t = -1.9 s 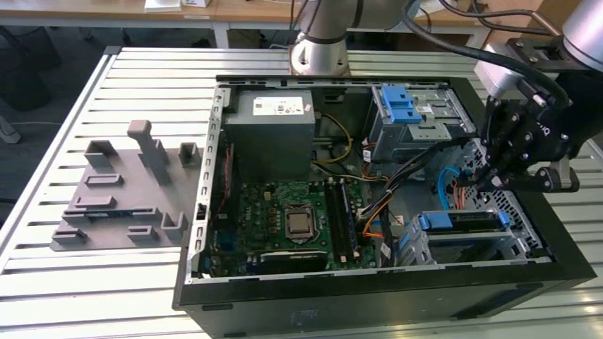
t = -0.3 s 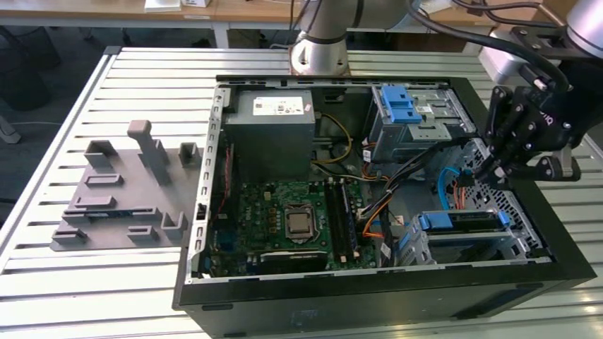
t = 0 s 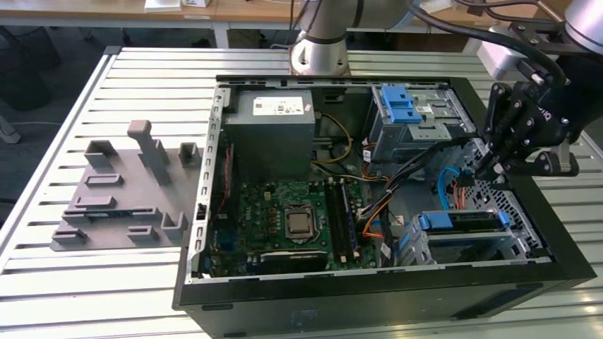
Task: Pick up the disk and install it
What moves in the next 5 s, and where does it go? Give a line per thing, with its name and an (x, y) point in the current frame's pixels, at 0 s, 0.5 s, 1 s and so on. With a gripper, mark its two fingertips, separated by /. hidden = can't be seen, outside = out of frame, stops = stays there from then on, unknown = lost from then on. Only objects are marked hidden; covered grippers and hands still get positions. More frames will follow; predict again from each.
gripper: (485, 171)/(487, 177) (484, 167)/(487, 172) (484, 164)/(487, 170) (483, 160)/(489, 174) (481, 161)/(489, 179) (479, 162)/(487, 180) (480, 169)/(484, 178) (481, 171)/(483, 175) (481, 173)/(483, 177) (482, 180)/(485, 184) (485, 186)/(487, 191)

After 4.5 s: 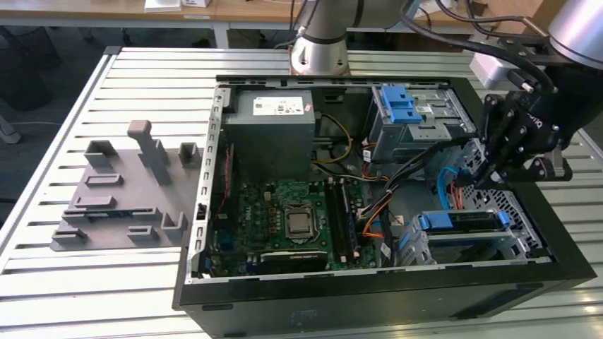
gripper: (482, 180)/(485, 184) (485, 186)/(487, 191) (485, 191)/(488, 196) (484, 193)/(486, 198) (485, 200)/(487, 205) (484, 203)/(486, 208) (482, 206)/(484, 211) stops

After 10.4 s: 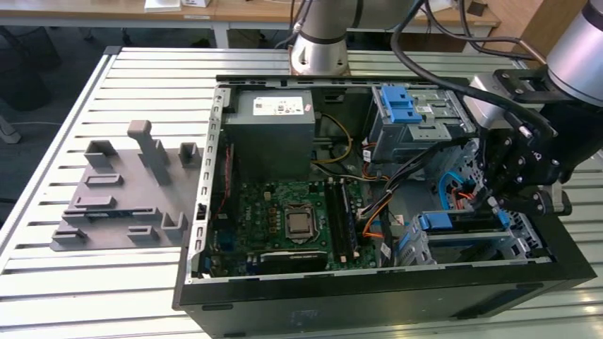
gripper: (482, 206)/(482, 207) (484, 204)/(484, 204) (480, 203)/(480, 204) (477, 201)/(477, 202) (477, 197)/(477, 198) (474, 194)/(474, 195) (471, 187)/(472, 187) (471, 181)/(471, 182) (468, 179)/(469, 179) (465, 179)/(467, 184) (461, 179)/(466, 189)

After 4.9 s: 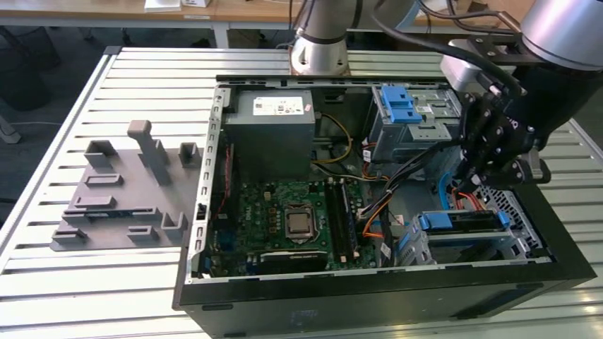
gripper: (462, 178)/(467, 188) (460, 181)/(465, 191) (460, 185)/(462, 190) (458, 184)/(460, 188) (458, 187)/(460, 191) (459, 190)/(461, 194) (459, 193)/(462, 197) (459, 195)/(461, 199) (461, 199)/(463, 203) (462, 203)/(465, 208) (464, 206)/(466, 210)

